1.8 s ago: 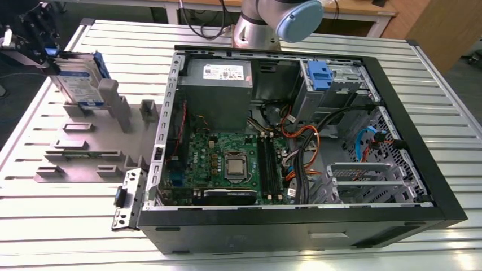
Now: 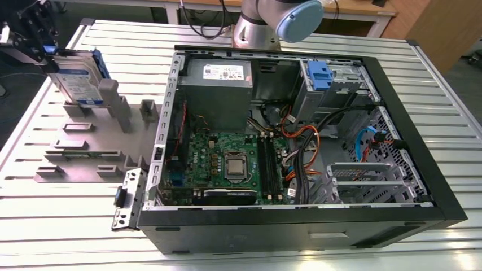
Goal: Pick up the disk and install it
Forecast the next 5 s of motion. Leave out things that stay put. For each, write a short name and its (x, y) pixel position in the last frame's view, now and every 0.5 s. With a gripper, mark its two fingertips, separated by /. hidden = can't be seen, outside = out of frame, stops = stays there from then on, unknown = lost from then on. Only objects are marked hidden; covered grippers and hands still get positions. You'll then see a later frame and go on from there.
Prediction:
hard disk in blue caddy: (81, 79) (80, 78) (80, 78) (79, 77) (79, 76) (78, 75) (78, 73) (77, 72) stops
gripper: (59, 64)/(54, 73) (59, 63)/(53, 72) (58, 62)/(53, 72) (58, 61)/(52, 70) (57, 60)/(51, 69) (56, 59)/(50, 68) (55, 57)/(50, 66) (55, 56)/(49, 65) stops

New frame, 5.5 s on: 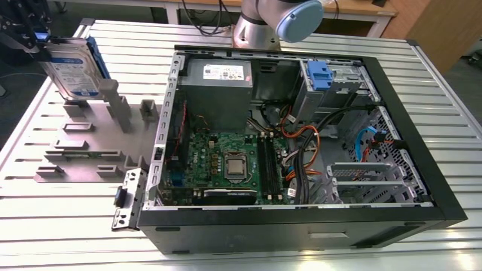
gripper: (53, 53)/(46, 62) (52, 51)/(46, 61) (51, 50)/(45, 59) (49, 47)/(43, 56) (49, 46)/(42, 55) (48, 45)/(42, 55) stops

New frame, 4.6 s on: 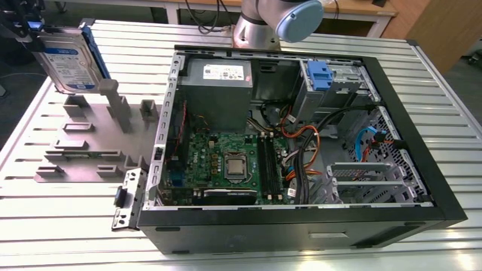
gripper: (47, 43)/(40, 52) (46, 43)/(40, 52) (46, 42)/(40, 51) (46, 42)/(39, 51) (45, 41)/(39, 50) (45, 41)/(39, 50) (45, 40)/(38, 49) (44, 39)/(37, 48) (43, 37)/(36, 46) stops

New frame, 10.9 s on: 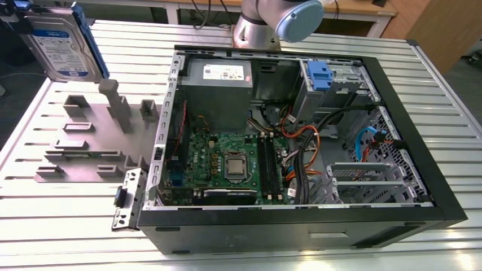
hard disk in blue caddy: (64, 45) (63, 44) (63, 43) (63, 42) (62, 40) (62, 39) (61, 38) stops
gripper: (36, 25)/(28, 34) (35, 24)/(28, 33) (34, 23)/(27, 32) (33, 21)/(26, 30) (32, 20)/(25, 29) (31, 18)/(24, 27) (31, 17)/(23, 26) (30, 16)/(23, 26) stops

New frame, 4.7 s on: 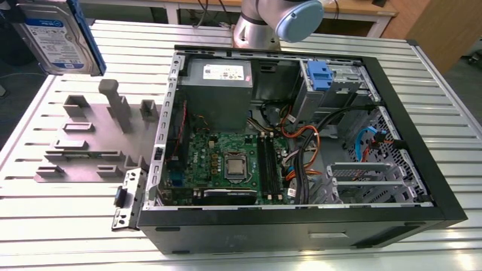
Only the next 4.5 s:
hard disk in blue caddy: (59, 35) (59, 34) (58, 33) (58, 31) (57, 30) (56, 29) (56, 27) (55, 25) stops
gripper: (29, 14)/(21, 23) (28, 13)/(20, 22) (27, 11)/(19, 20) (26, 9)/(18, 18) (25, 8)/(16, 16) (24, 6)/(15, 15) (23, 4)/(14, 13) (22, 3)/(13, 12) stops

